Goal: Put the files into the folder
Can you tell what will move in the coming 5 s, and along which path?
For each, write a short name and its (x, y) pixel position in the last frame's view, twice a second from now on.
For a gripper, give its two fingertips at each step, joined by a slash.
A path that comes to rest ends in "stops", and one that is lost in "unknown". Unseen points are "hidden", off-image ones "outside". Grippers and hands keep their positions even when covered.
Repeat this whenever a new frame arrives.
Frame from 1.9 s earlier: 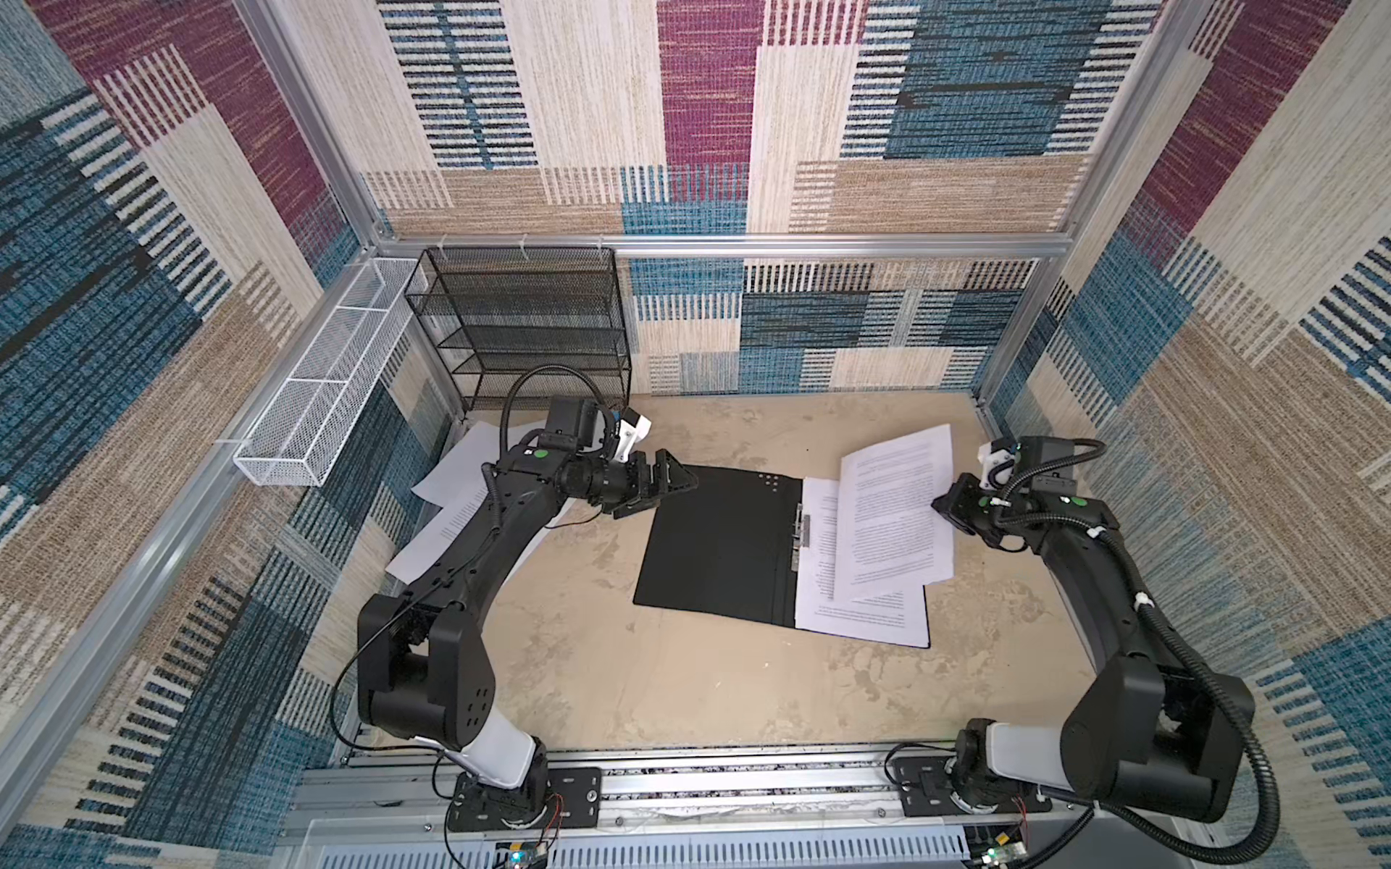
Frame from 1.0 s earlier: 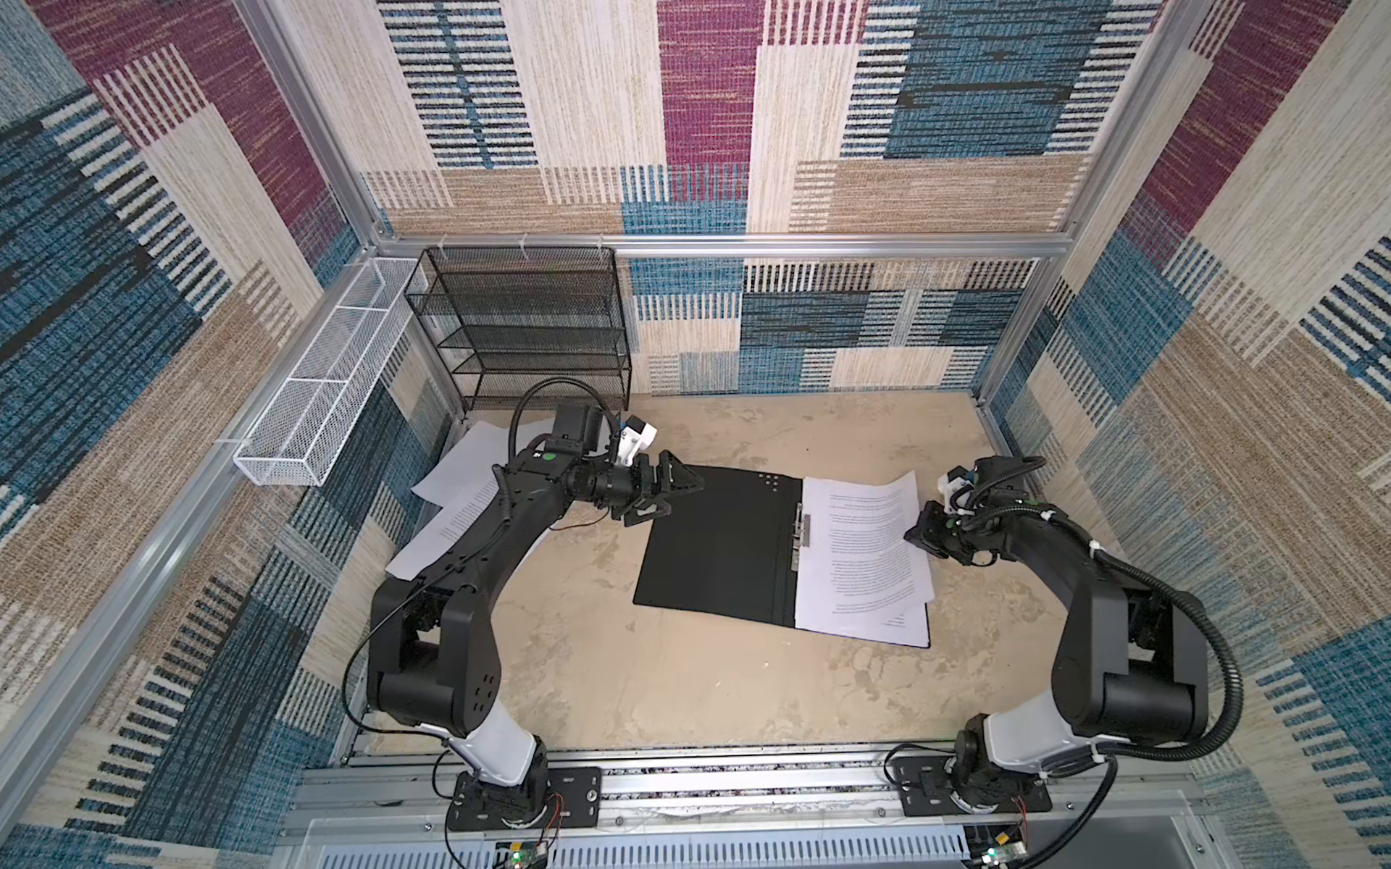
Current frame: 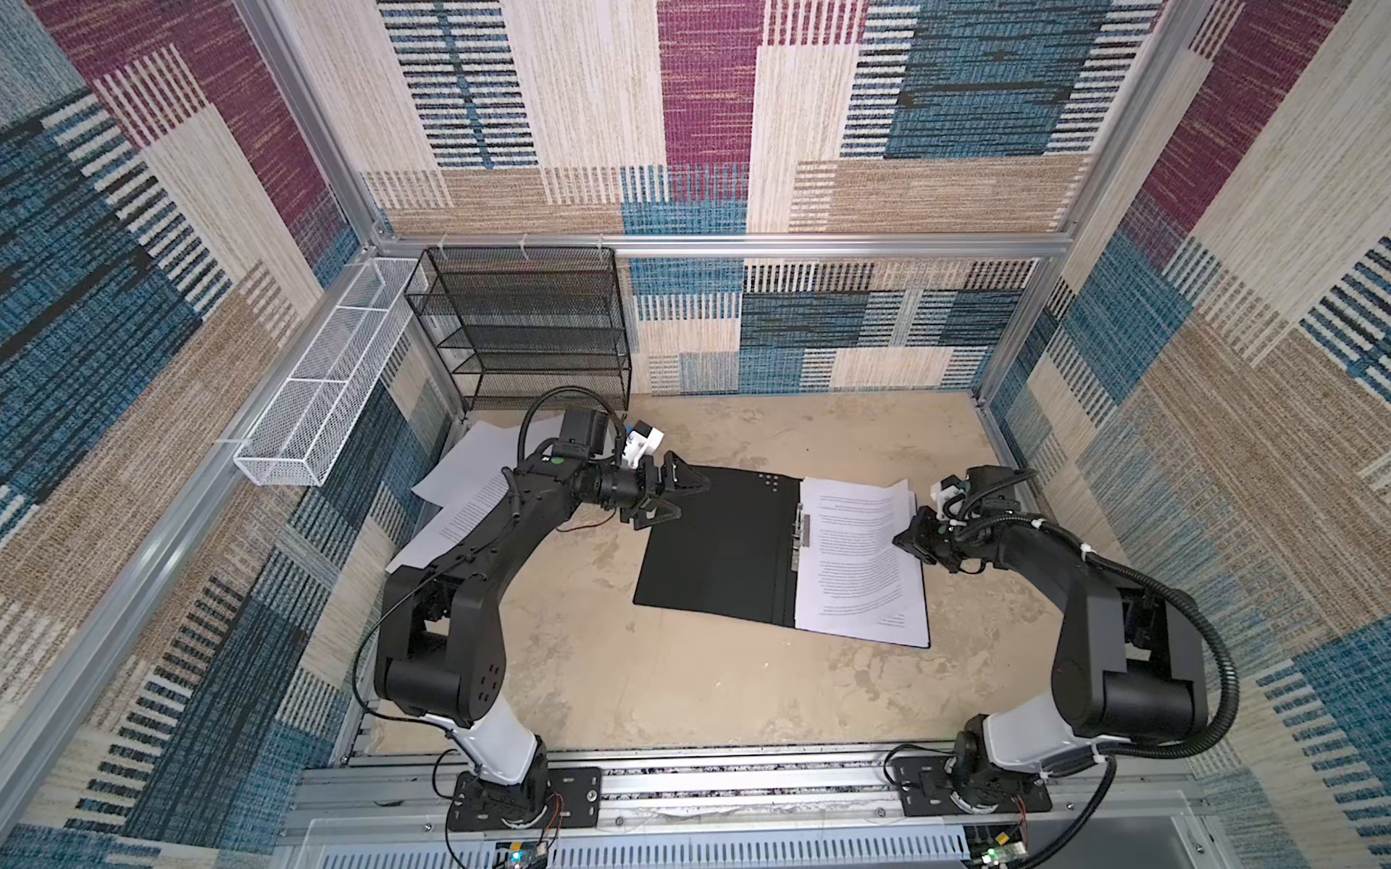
printed paper sheet: (487, 534) (487, 534) (487, 534) (487, 534) (487, 534) (487, 534) (493, 538) (501, 543) (515, 551) (563, 584) (586, 594)
left gripper: (709, 487)/(680, 513) (711, 487)/(682, 515) (709, 486)/(681, 517) (685, 479)/(649, 514) (556, 488)/(515, 532) (527, 533)/(482, 577) (525, 523)/(479, 566) (526, 499)/(480, 540) (539, 516)/(494, 555) (585, 549)/(546, 596) (612, 560)/(579, 611)
right gripper: (891, 541)/(893, 543) (888, 543)/(892, 548) (882, 537)/(903, 552) (898, 516)/(940, 550) (807, 496)/(832, 521) (771, 502)/(791, 526) (761, 505)/(781, 528) (755, 506)/(776, 528) (718, 508)/(744, 528) (658, 512)/(688, 524) (637, 526)/(665, 537)

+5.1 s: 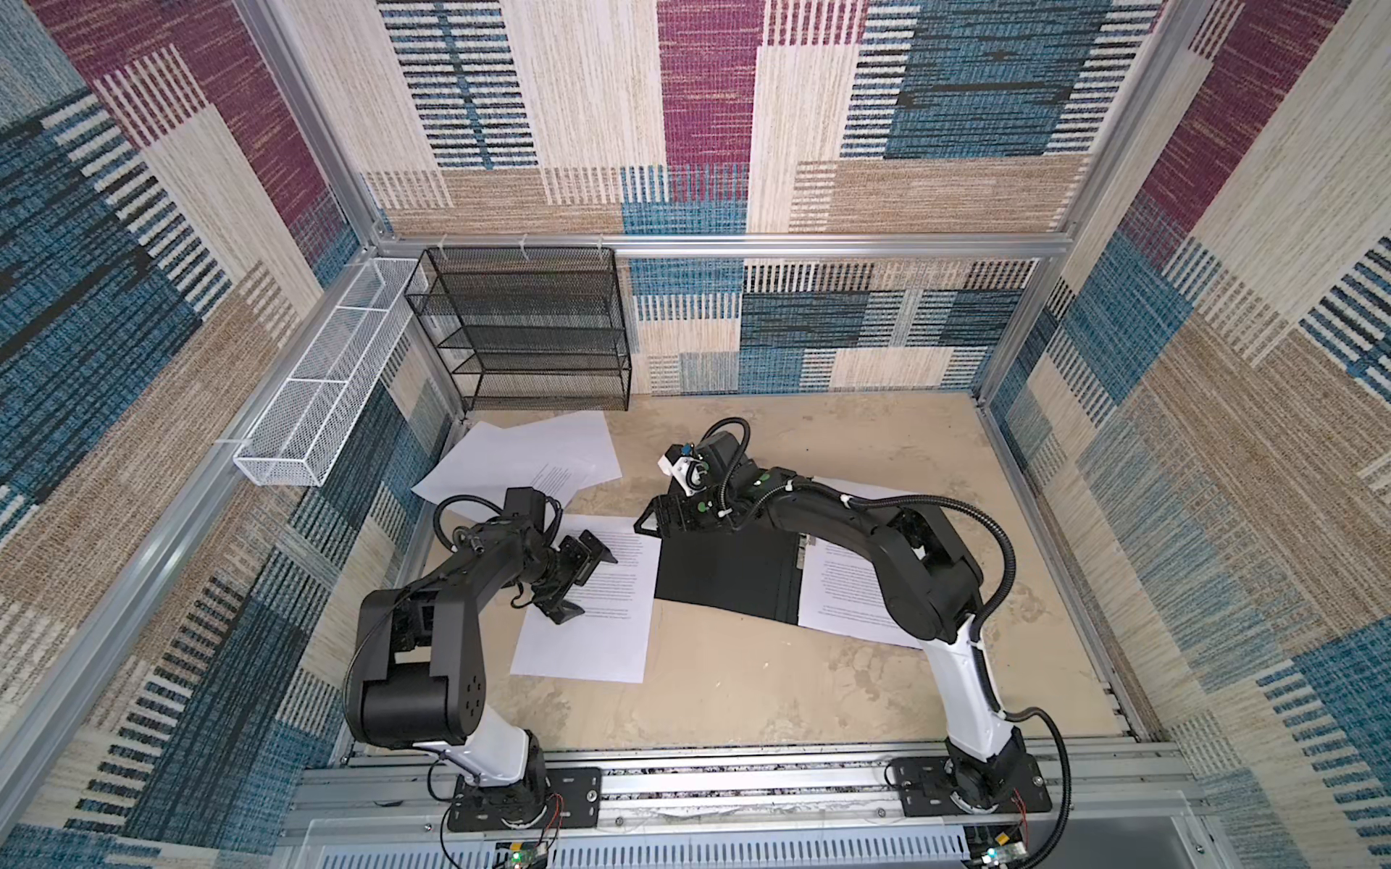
printed paper sheet: (589, 595) (585, 597) (585, 597) (612, 585) (632, 575) (635, 574) (639, 569) stops
left gripper: (615, 561)/(583, 613) (585, 554)/(550, 607) (588, 579)/(546, 629) (613, 572)/(577, 624) (632, 564)/(599, 614) (635, 563)/(602, 613) (639, 558)/(611, 608) stops
right gripper: (635, 528)/(663, 539) (641, 538)/(663, 545) (645, 539)/(665, 545) (644, 535)/(670, 544) (657, 522)/(680, 533) (656, 521)/(678, 532) (650, 530)/(678, 539) (674, 563)/(700, 571) (665, 600)/(693, 606) (657, 603)/(686, 611) (648, 588)/(678, 597)

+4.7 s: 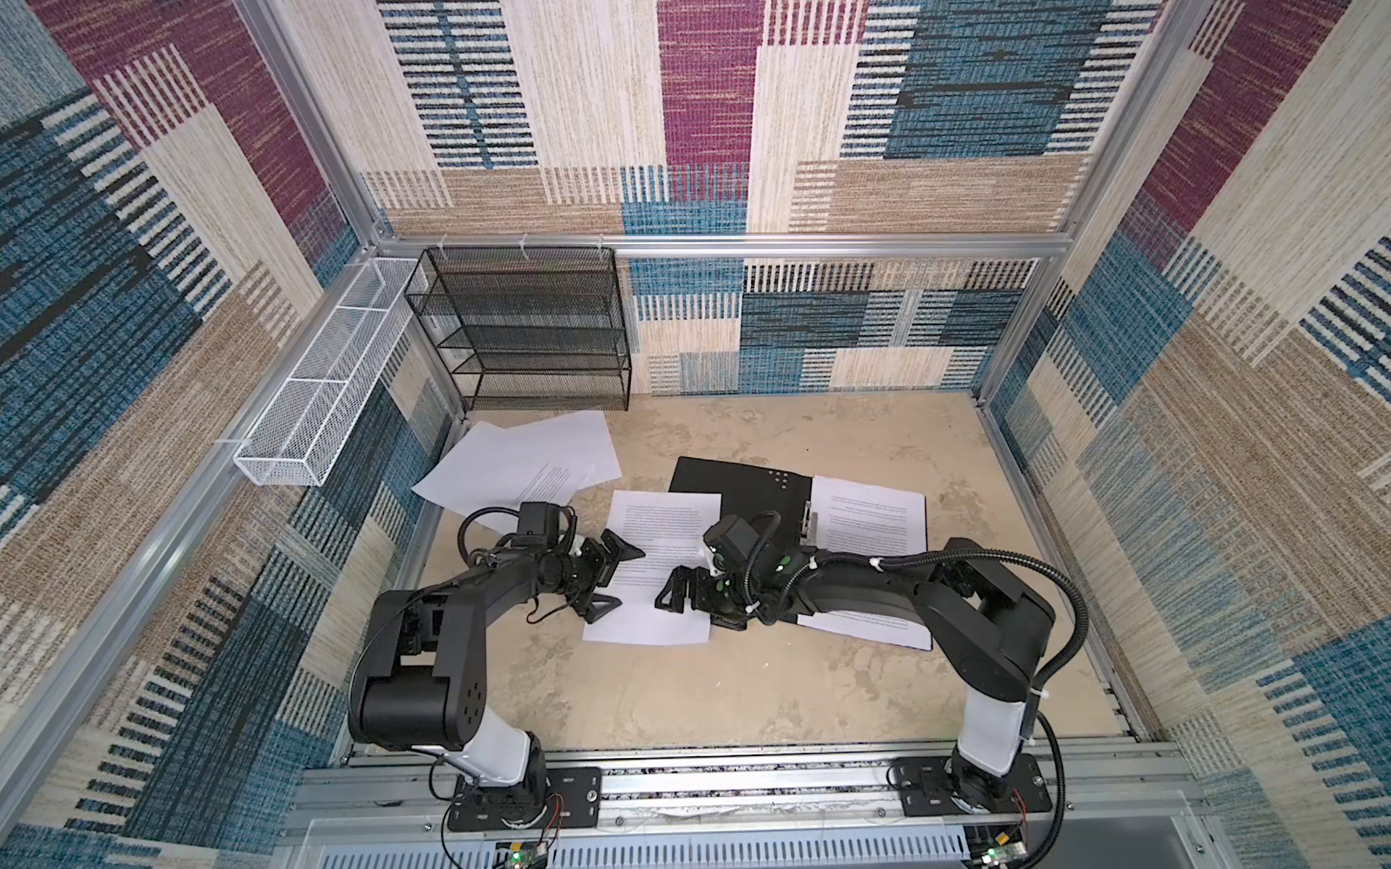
printed paper sheet: (652, 565) (640, 570) (630, 574) (627, 572) (664, 533) (779, 501) (860, 546) (865, 560) stops
left gripper: (646, 554)/(622, 602) (635, 560)/(611, 609) (626, 565)/(602, 615) (623, 565)/(599, 618) (627, 534)/(599, 580) (641, 499)/(608, 531) (654, 517)/(624, 549) (661, 522)/(635, 554) stops
right gripper: (654, 604)/(682, 613) (645, 577)/(675, 587) (639, 556)/(671, 567) (650, 555)/(677, 566) (698, 521)/(710, 529) (813, 493)/(817, 498) (895, 537)/(900, 541) (899, 547)/(904, 551) (893, 547)/(898, 552) stops

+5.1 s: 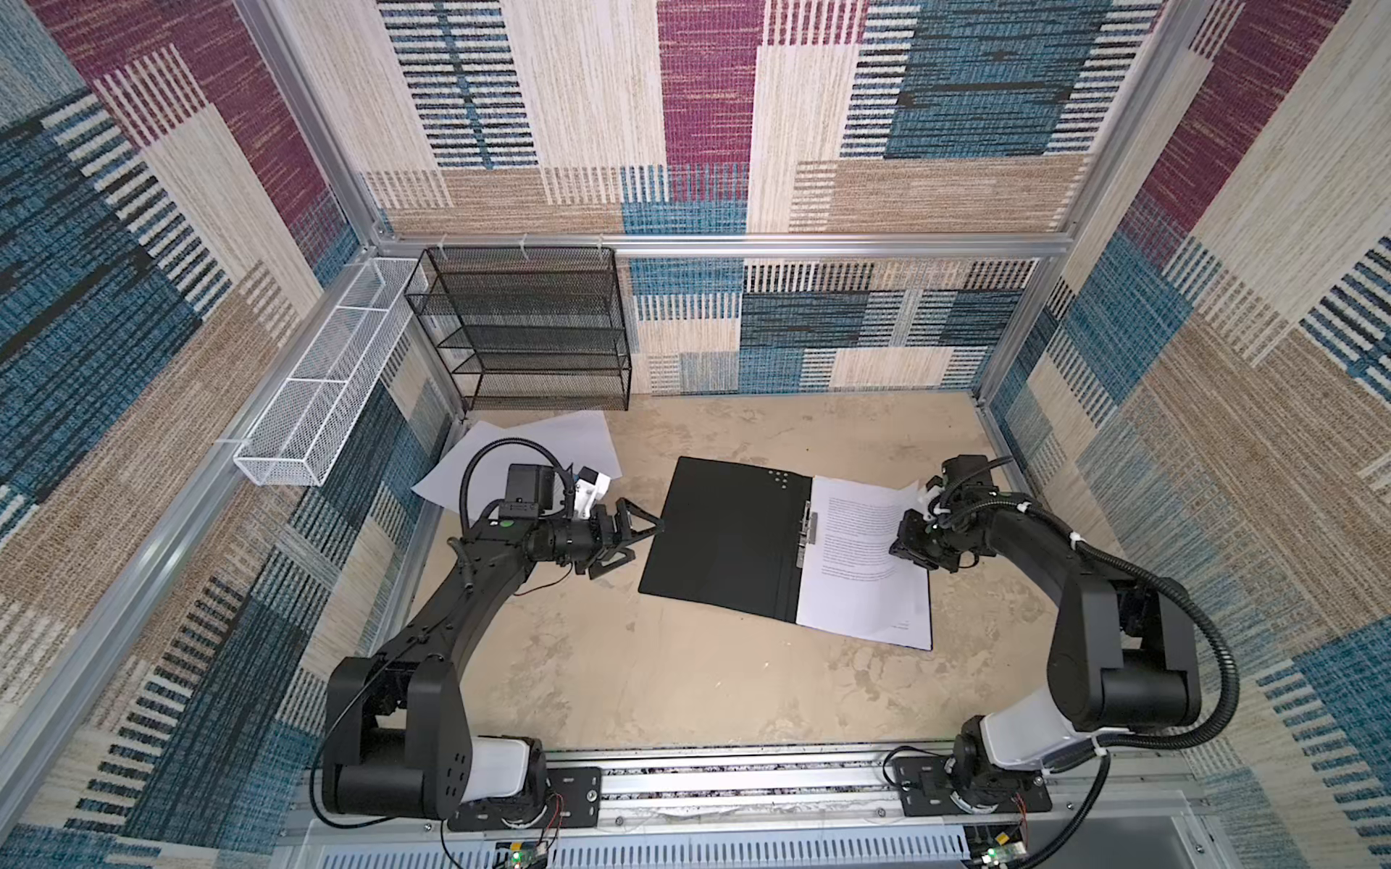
printed paper sheet: (496, 480) (496, 480) (498, 481) (500, 482) (517, 500) (552, 595) (547, 615) (547, 619) (562, 616) (604, 596) (630, 583)
left gripper: (661, 524)/(635, 554) (643, 519)/(609, 550) (605, 493)/(566, 528) (567, 467)/(524, 506) (580, 495)/(539, 534) (611, 589)/(569, 637) (547, 567)/(515, 629) (536, 570)/(502, 631) (570, 566)/(512, 618) (585, 543)/(535, 589) (602, 531)/(562, 573)
right gripper: (887, 550)/(898, 556) (885, 532)/(930, 556) (854, 513)/(893, 537) (824, 493)/(856, 517) (819, 480)/(854, 508) (767, 487)/(791, 508) (704, 510)/(731, 528) (684, 518)/(712, 536) (681, 526)/(709, 542) (674, 531)/(704, 545) (669, 538)/(699, 549)

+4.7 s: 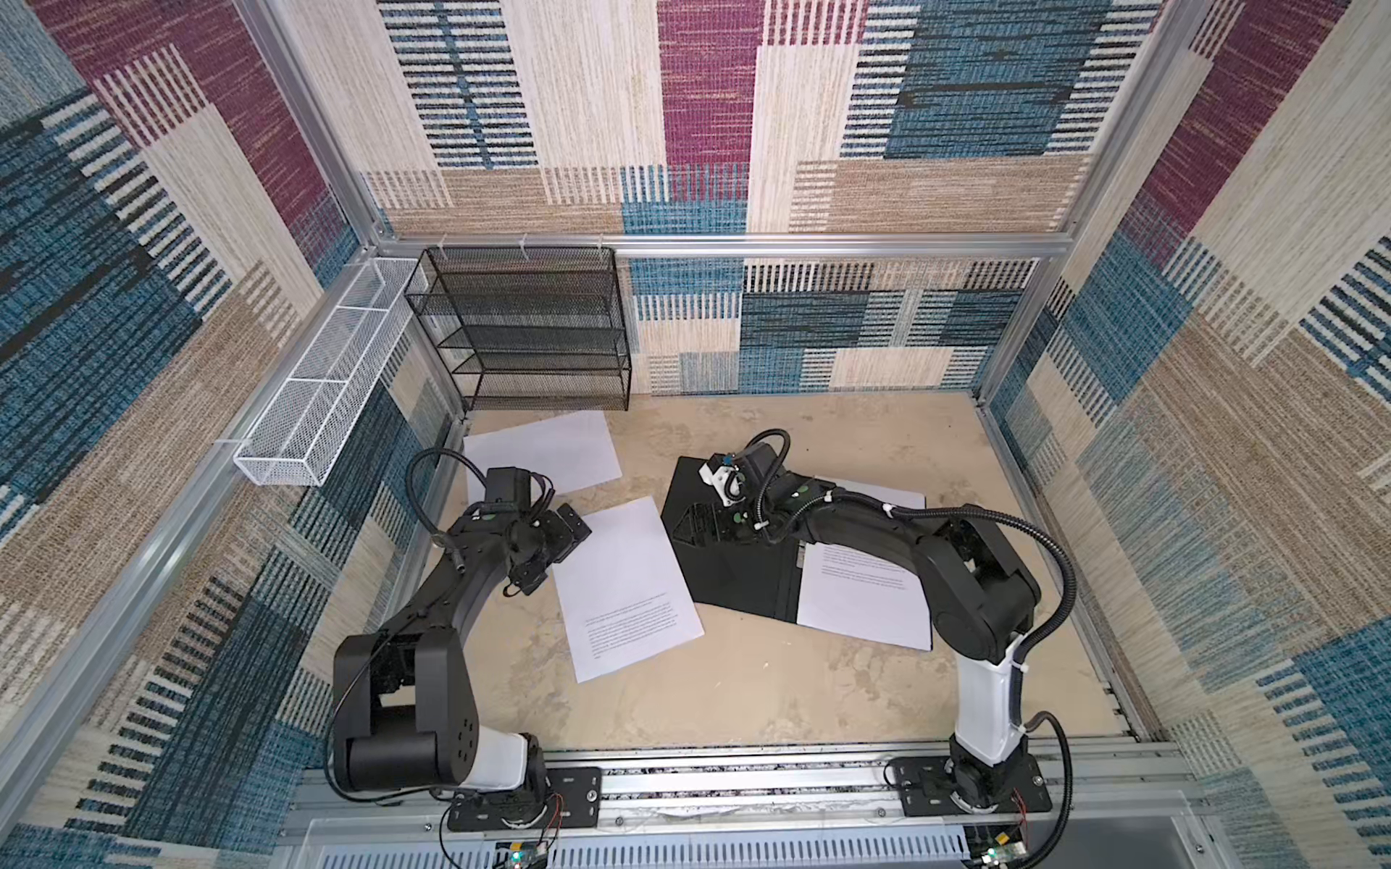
printed paper sheet: (624, 587) (634, 580) (643, 574) (639, 570) (636, 567) (634, 565) (641, 565) (648, 565) (648, 565) (644, 563) (717, 558)
left gripper: (589, 532)/(546, 576) (611, 530)/(573, 571) (632, 528)/(600, 567) (635, 526)/(604, 565) stops
right gripper: (672, 532)/(702, 545) (667, 542)/(698, 552) (663, 552)/(693, 558) (657, 559)/(688, 565) (652, 566)/(682, 572) (647, 569)/(678, 575) (643, 556)/(678, 562) (640, 543)/(678, 548) (649, 537)/(683, 544) (661, 535)/(674, 540) (740, 529)/(746, 533)

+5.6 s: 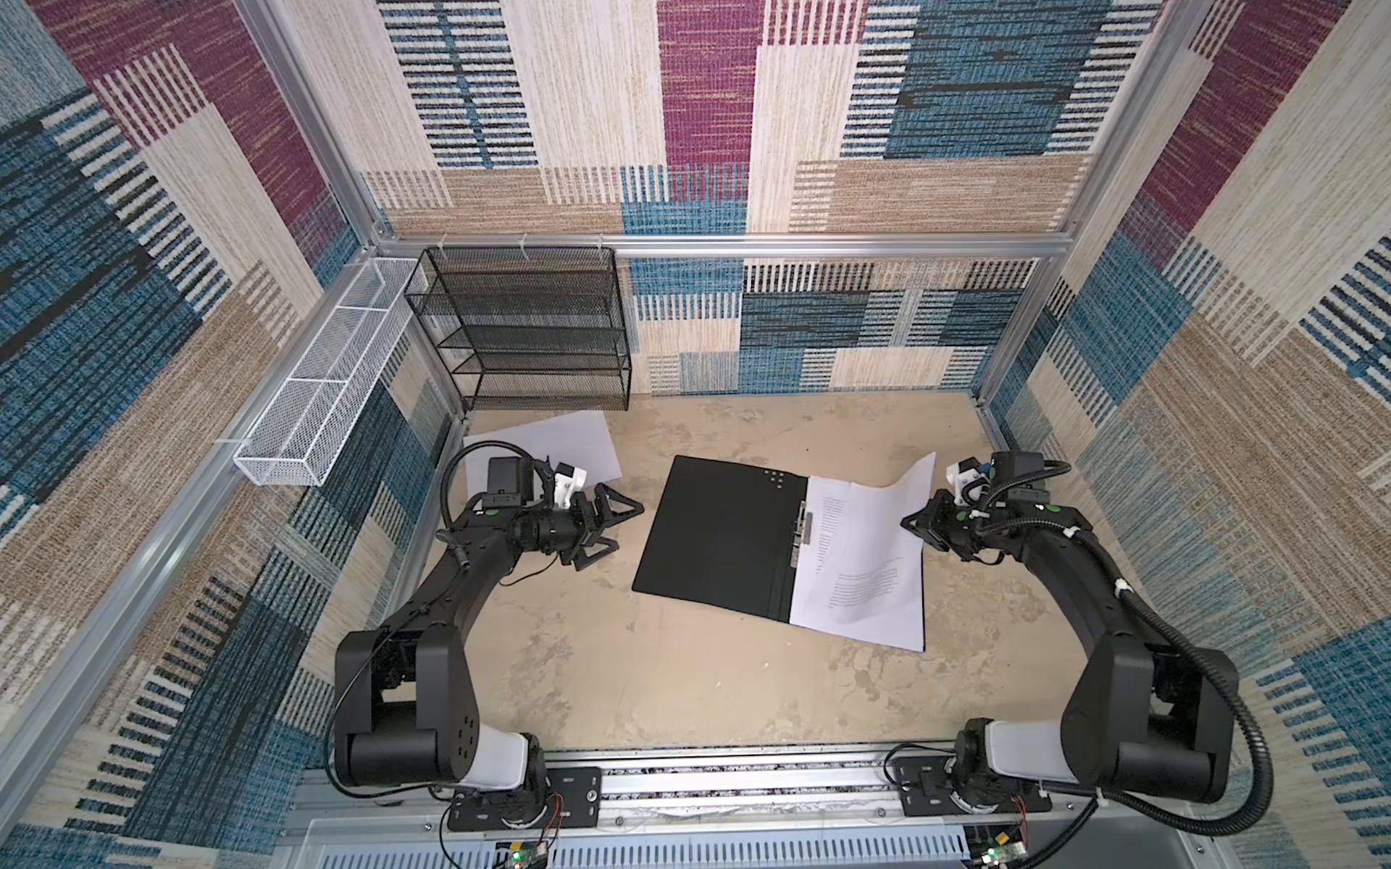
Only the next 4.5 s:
white paper sheet: (543, 458) (543, 458) (543, 458) (543, 458) (543, 458) (543, 458) (543, 458) (543, 458) (547, 468) (564, 514)
left gripper: (643, 508)/(617, 545) (639, 506)/(617, 541) (641, 505)/(620, 540) (643, 504)/(623, 539) (642, 504)/(623, 540) (621, 496)/(596, 535) (584, 478)/(551, 519) (566, 462)/(532, 501) (558, 459)/(522, 496) (586, 507)/(547, 545)
right gripper: (900, 521)/(904, 526) (896, 534)/(900, 539) (890, 535)/(898, 541) (885, 536)/(896, 544) (880, 533)/(911, 554) (878, 513)/(920, 541) (866, 494)/(903, 516) (846, 501)/(883, 525) (829, 506)/(866, 533) (820, 508)/(859, 534)

